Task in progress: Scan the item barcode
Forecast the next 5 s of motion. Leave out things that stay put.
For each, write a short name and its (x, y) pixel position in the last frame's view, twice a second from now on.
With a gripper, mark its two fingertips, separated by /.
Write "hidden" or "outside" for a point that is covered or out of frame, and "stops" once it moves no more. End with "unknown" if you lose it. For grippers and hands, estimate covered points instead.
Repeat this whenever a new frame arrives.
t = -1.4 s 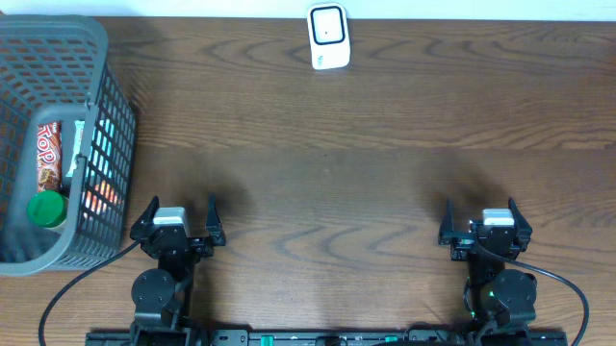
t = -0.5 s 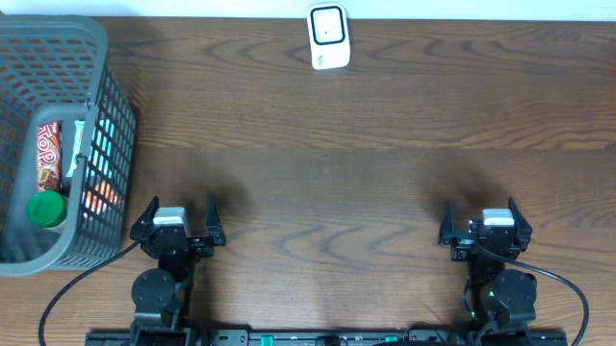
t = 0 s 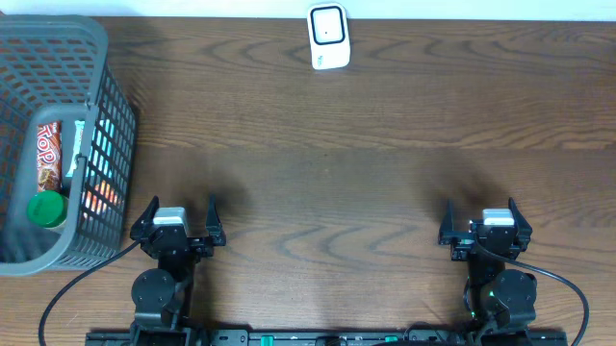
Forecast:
robot's left gripper: (158, 198)/(210, 196) (158, 198)/(210, 196) (158, 198)/(210, 196) (158, 198)/(210, 196) (158, 198)/(210, 196) (164, 198)/(216, 198) (151, 187)/(209, 188) (135, 156)/(196, 142) outside/(17, 132) outside/(4, 166) (9, 227)/(32, 180)

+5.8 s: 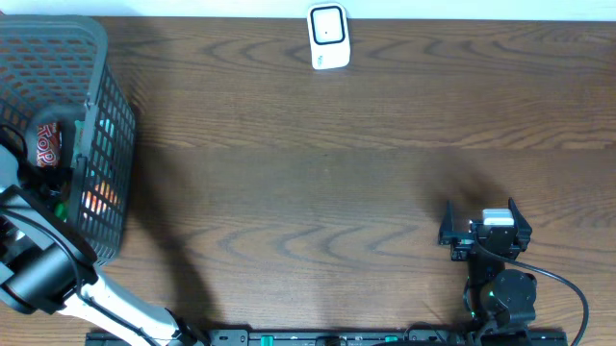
white jar with green lid: (48, 210) (48, 206) hidden hidden hidden hidden (293, 147) stops
robot's left gripper: (50, 234)/(71, 194) (58, 233)/(74, 205) outside (155, 81)/(183, 54) (268, 138)/(299, 127) (276, 156)/(304, 147) (278, 145)/(307, 153) (275, 139)/(306, 157) (266, 140)/(304, 162) (119, 85)/(181, 66) outside

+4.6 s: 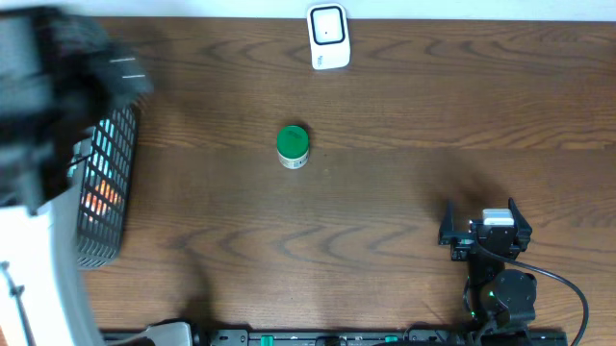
small orange packet: (100, 197) (100, 197) (100, 197) (103, 198) (105, 199) (107, 204) (75, 176) (23, 129) hidden hidden hidden
robot's left gripper: (49, 110)/(106, 70) outside/(5, 147) (57, 214)/(93, 177) (76, 217)/(110, 182) (82, 215)/(119, 185) (93, 220)/(123, 195) (76, 221)/(107, 199) (8, 134)/(41, 103) (198, 74)/(238, 58) (352, 129)/(389, 135) (360, 171)/(391, 181)

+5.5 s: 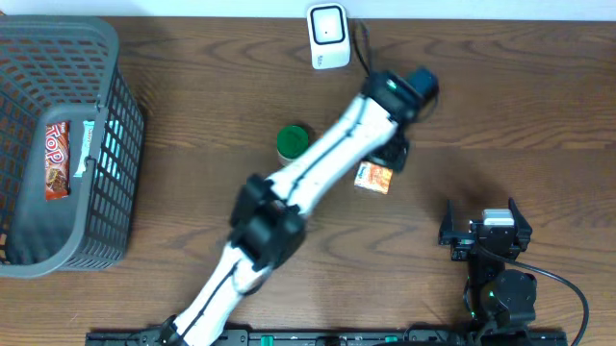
light teal wipes pack: (99, 149) (99, 149) (99, 149) (99, 149) (99, 149) (99, 149) (99, 149) (99, 149) (57, 143) (49, 136) (168, 132)
robot's left gripper: (339, 141)/(383, 157) (84, 85)/(150, 56) outside/(29, 110) (50, 168)/(74, 123) (90, 189)/(108, 147) (96, 189)/(114, 149) (93, 176)/(108, 137) (102, 152)/(102, 150) (81, 183)/(82, 180) (20, 145)/(21, 142) (149, 145)/(152, 144)

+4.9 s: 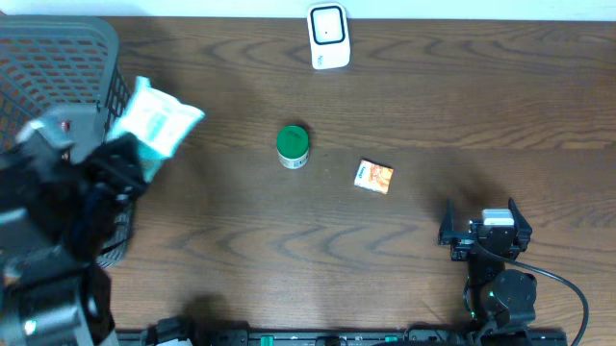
light teal wipes pack: (154, 128) (224, 149) (250, 161) (250, 173) (253, 180) (274, 194) (305, 201) hidden (318, 204) stops
robot's left gripper: (133, 141)/(135, 139) (203, 155)/(206, 154) (230, 158)/(232, 158) (229, 170)/(232, 170) (233, 178)/(235, 178) (253, 188)/(257, 189) (279, 191)/(284, 192) (293, 195)/(319, 201) (283, 148)/(333, 153) (3, 162)/(61, 109) outside

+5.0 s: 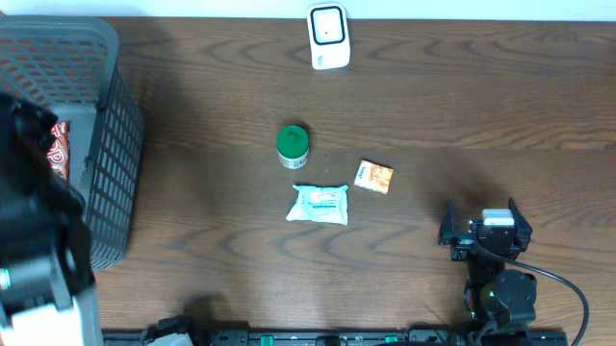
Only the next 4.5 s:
red candy bar: (57, 161) (57, 161) (57, 161) (57, 161) (57, 160) (50, 152) (21, 119) (84, 117) (183, 150) (222, 186)
robot's left gripper: outside outside/(35, 138) (15, 175)/(65, 154) (34, 177)/(80, 160) (49, 168)/(72, 159) (64, 166)/(66, 166) outside (97, 115)/(98, 114) (184, 159)/(186, 159) (222, 196)/(223, 196)
robot's right gripper: (449, 200)/(506, 199) (449, 200)/(506, 199) (449, 200)/(506, 199) (449, 200)/(505, 199) (450, 199)/(506, 199) (441, 198)/(498, 192) (438, 202)/(493, 193) (397, 197)/(439, 174) (384, 158)/(423, 154) (367, 157)/(405, 164)

